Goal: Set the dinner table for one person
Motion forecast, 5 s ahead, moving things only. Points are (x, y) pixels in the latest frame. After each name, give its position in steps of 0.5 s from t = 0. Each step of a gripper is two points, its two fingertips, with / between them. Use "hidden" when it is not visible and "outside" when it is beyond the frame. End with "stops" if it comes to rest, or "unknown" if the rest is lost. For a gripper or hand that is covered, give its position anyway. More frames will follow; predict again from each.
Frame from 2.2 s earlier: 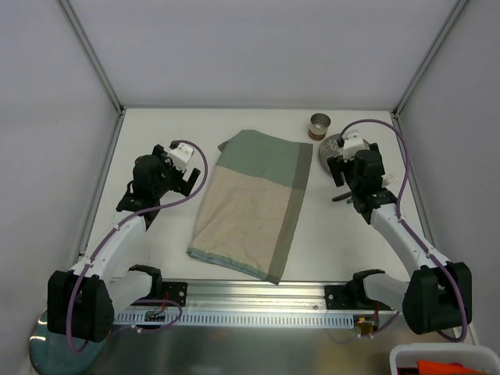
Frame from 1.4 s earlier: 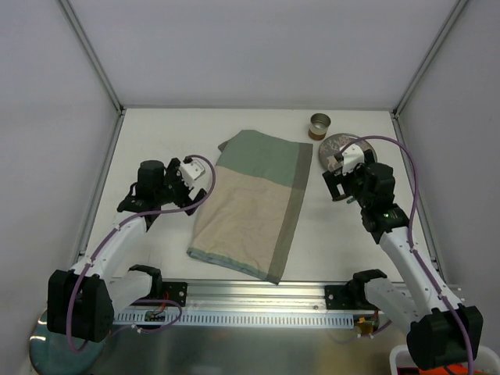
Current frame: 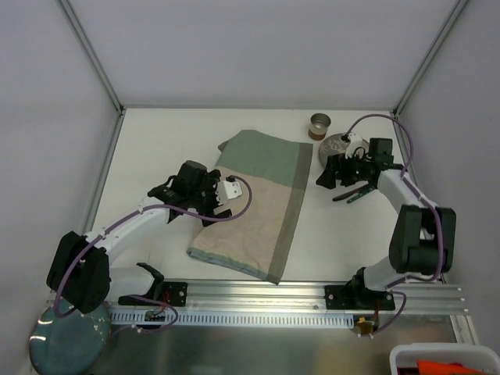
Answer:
green and beige patchwork placemat: (253, 204) (253, 204) (253, 204) (253, 204) (253, 204) (265, 201) (278, 198) stops
robot's left gripper: (215, 190)/(222, 217) (215, 182)/(225, 208) (212, 185)/(222, 210) (212, 184)/(222, 209) (211, 183)/(222, 208) (211, 183)/(222, 208) (212, 184)/(223, 210) (223, 203)/(227, 231) (233, 232)/(226, 261) (243, 225)/(235, 253) (233, 178)/(238, 207)
robot's right gripper: (317, 182)/(334, 177) (300, 183)/(313, 184) (299, 184)/(312, 188) (294, 181)/(303, 188) (297, 186)/(298, 187) (311, 182)/(311, 182) (326, 165)/(326, 165) (327, 154)/(335, 157) (336, 157)/(347, 158) (337, 169)/(347, 171) (330, 185)/(337, 192)

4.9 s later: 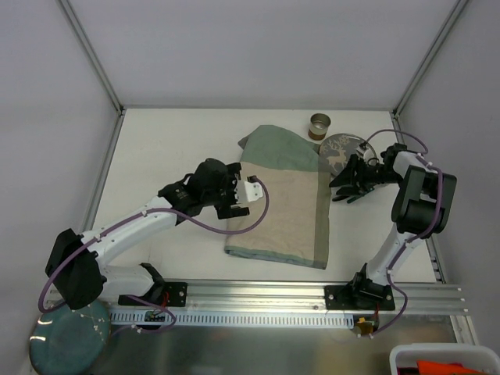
green and beige patchwork placemat: (281, 197) (281, 197) (281, 197) (285, 193) (298, 179) (271, 181) (253, 190) (249, 195) stops
robot's left gripper: (233, 177)/(238, 206) (229, 177)/(235, 206) (225, 173)/(234, 201) (223, 174)/(232, 201) (221, 173)/(230, 200) (194, 152)/(210, 179) (169, 133)/(192, 156) (177, 133)/(199, 157) (235, 167)/(237, 196) (223, 151)/(225, 176) (187, 119)/(200, 144)
robot's right gripper: (330, 185)/(337, 192) (327, 187)/(335, 194) (321, 183)/(326, 187) (324, 174)/(324, 174) (310, 137)/(310, 137) (252, 149)/(252, 149) (237, 198)/(237, 198) (259, 187)/(266, 182) (298, 235)/(303, 216) (293, 232)/(294, 211) (282, 221)/(282, 208)

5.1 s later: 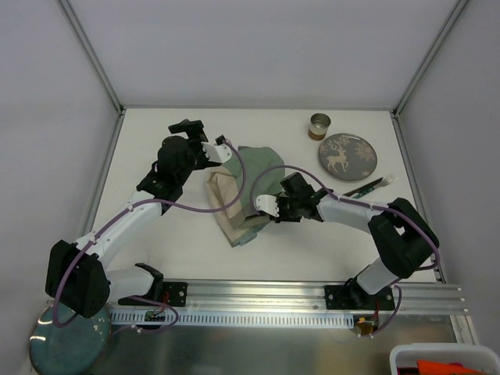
green and beige patchwork placemat: (248, 193) (255, 196) (260, 201) (263, 203) (265, 205) stops
robot's left gripper: (187, 120)/(200, 145) (193, 125)/(206, 152) (229, 122)/(244, 150) (265, 161)/(265, 191) (270, 178)/(266, 207) (277, 175)/(275, 204) (270, 198)/(267, 228) (279, 207)/(277, 238) (282, 200)/(282, 230) (264, 189)/(265, 194) (246, 179)/(246, 179)
robot's right gripper: (282, 217)/(282, 212) (293, 201)/(293, 201) (294, 204)/(294, 204) (297, 213)/(297, 213) (303, 214)/(303, 214) (304, 214)/(304, 214) (305, 212)/(305, 212) (304, 210)/(304, 210) (303, 210)/(303, 210) (304, 209)/(304, 209) (305, 205)/(305, 205)

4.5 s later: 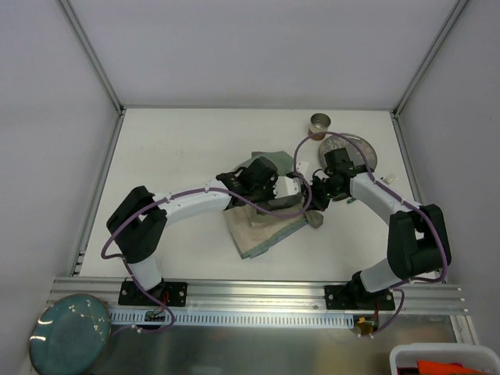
green and beige patchwork placemat: (266, 203) (268, 202) (276, 195) (284, 162) (274, 138) (264, 163) stops
robot's left gripper: (263, 188)/(264, 192) (244, 177)/(244, 178) (223, 146)/(235, 166) (193, 131)/(210, 148) (183, 134)/(202, 150) (190, 136)/(212, 155) (215, 187)/(222, 213) (217, 178)/(221, 200) (227, 171)/(228, 193) (234, 171)/(235, 186) (232, 183)/(232, 184)
robot's right gripper: (304, 208)/(304, 208) (306, 205)/(306, 205) (312, 194)/(312, 194) (303, 114)/(303, 114) (284, 87)/(284, 87) (297, 159)/(297, 159) (296, 170)/(296, 170) (299, 169)/(299, 169) (300, 168)/(300, 168) (305, 165)/(305, 165) (306, 164)/(306, 164)

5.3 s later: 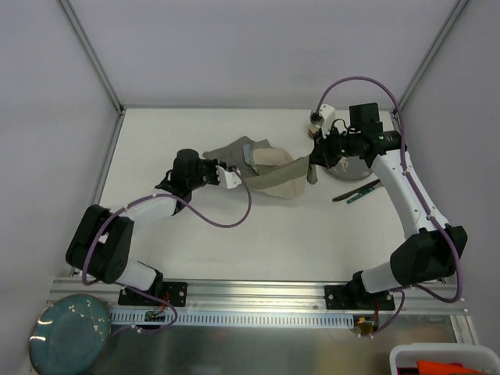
green and beige patchwork placemat: (264, 166) (262, 164) (245, 144) (261, 114) (256, 150) (254, 167) (252, 185) (250, 199) (249, 197) (246, 195) (244, 196)
robot's left gripper: (222, 161)/(222, 162) (202, 159)/(202, 160) (188, 89)/(189, 90) (184, 69)/(184, 70) (185, 165)/(186, 166) (168, 166)/(187, 188) (183, 145)/(196, 163) (192, 190)/(192, 190) (190, 188)/(190, 189) (186, 185)/(187, 185) (179, 184)/(184, 193)
robot's right gripper: (309, 160)/(309, 160) (315, 152)/(315, 152) (309, 100)/(309, 100) (319, 76)/(319, 76) (313, 162)/(313, 162) (312, 183)/(325, 170) (312, 153)/(312, 152) (313, 160)/(313, 160) (315, 166)/(315, 166) (319, 163)/(319, 163) (322, 158)/(322, 158)

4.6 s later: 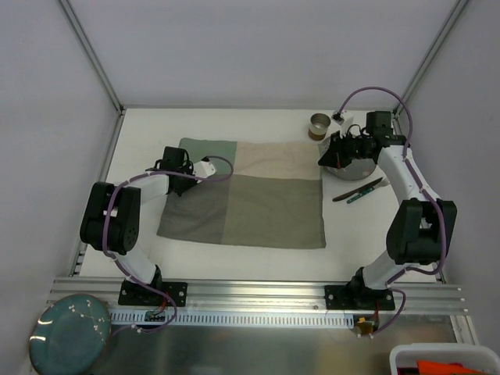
robot's left gripper: (186, 185)/(186, 186) (177, 181)/(185, 193) (174, 145)/(194, 165) (178, 154)/(199, 172) (179, 160)/(200, 178) (181, 164)/(201, 181) (183, 166)/(203, 182) (185, 166)/(205, 182) (185, 166)/(205, 182) (184, 158)/(204, 175) (182, 159)/(202, 175)
robot's right gripper: (319, 163)/(319, 163) (322, 158)/(322, 158) (355, 154)/(367, 154) (368, 157)/(378, 161) (369, 159)/(379, 164) (380, 161)/(393, 165) (369, 156)/(380, 163) (363, 152)/(376, 159) (354, 154)/(367, 160) (314, 123)/(329, 120) (313, 127)/(327, 117)

